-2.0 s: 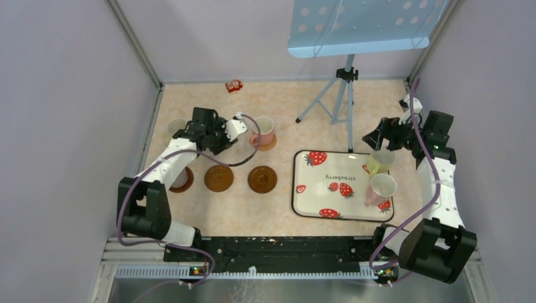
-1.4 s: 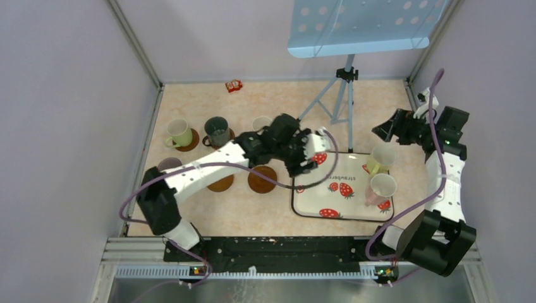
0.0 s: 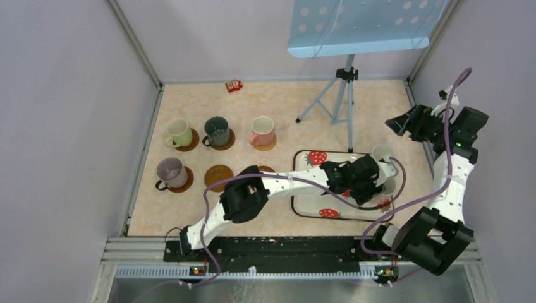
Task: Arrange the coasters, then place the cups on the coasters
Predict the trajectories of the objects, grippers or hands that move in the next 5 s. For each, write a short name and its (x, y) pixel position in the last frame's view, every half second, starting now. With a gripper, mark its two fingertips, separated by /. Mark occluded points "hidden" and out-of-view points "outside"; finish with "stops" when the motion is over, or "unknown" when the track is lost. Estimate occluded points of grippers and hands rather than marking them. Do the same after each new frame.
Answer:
pale pink mug: (380, 189) (369, 187) (357, 185) (348, 183) (346, 183) (346, 183) (344, 183) (307, 155) (249, 144) (216, 161) (215, 169)
robot's left gripper: (363, 188)/(370, 200) (364, 192)/(365, 195) (333, 193)/(334, 196) (327, 188)/(329, 193) (318, 188)/(322, 197) (324, 185)/(328, 196) (328, 186)/(328, 189) (296, 162)/(297, 165) (237, 159)/(239, 161) (206, 174)/(208, 176) (205, 182)/(207, 183)

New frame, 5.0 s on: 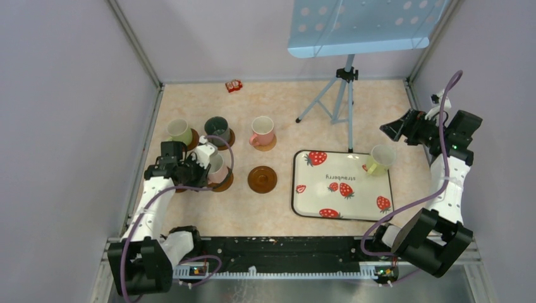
yellow-green mug: (379, 160) (379, 160) (379, 160) (379, 160) (379, 160) (379, 160) (379, 160) (379, 160) (377, 158) (368, 163) (347, 169)
robot's left gripper: (205, 182)/(207, 183) (205, 183)/(207, 184) (205, 183)/(208, 186) (198, 177)/(214, 189) (198, 158)/(214, 173) (254, 154)/(263, 175) (335, 164)/(343, 186) (364, 163)/(376, 184) (361, 156)/(371, 168) (354, 167)/(356, 170) (327, 174)/(328, 177)
robot's right gripper: (381, 126)/(397, 128) (381, 127)/(397, 128) (380, 127)/(396, 128) (380, 127)/(396, 128) (378, 127)/(394, 128) (378, 128)/(394, 129) (394, 124)/(413, 130) (405, 121)/(425, 130) stops

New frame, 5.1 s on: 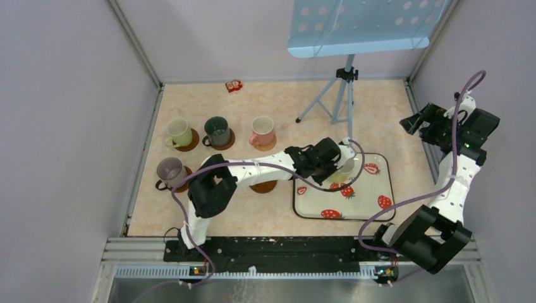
yellow-green mug: (342, 170) (341, 170) (337, 167) (304, 152) (272, 155) (261, 166) (260, 170) stops
robot's left gripper: (324, 175)/(326, 178) (323, 171)/(330, 180) (324, 175)/(326, 177) (299, 172)/(301, 174) (254, 166)/(257, 168) (250, 179)/(253, 180) (252, 184)/(255, 185) (251, 182)/(257, 186) (248, 181)/(259, 187) stops

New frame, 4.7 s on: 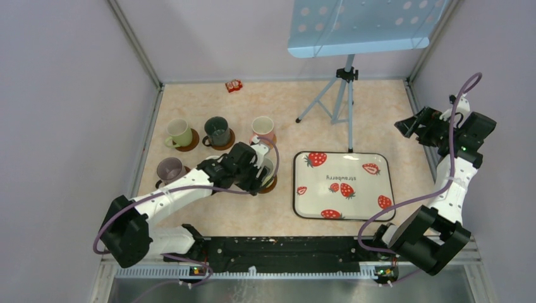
robot's left gripper: (245, 178)/(260, 188) (249, 179)/(256, 183) (251, 179)/(254, 181) (248, 178)/(250, 180) (250, 178)/(253, 180) (251, 178)/(253, 180) (248, 176)/(257, 183) (241, 171)/(260, 184) (238, 151)/(259, 164) (227, 117)/(248, 126) (202, 124)/(221, 127)
robot's right gripper: (397, 123)/(414, 129) (397, 123)/(414, 129) (397, 123)/(414, 129) (397, 123)/(414, 129) (397, 123)/(414, 129) (397, 123)/(414, 129) (397, 123)/(414, 129) (397, 123)/(414, 129) (391, 124)/(409, 129) (367, 142)/(386, 139) (368, 161)/(386, 156)

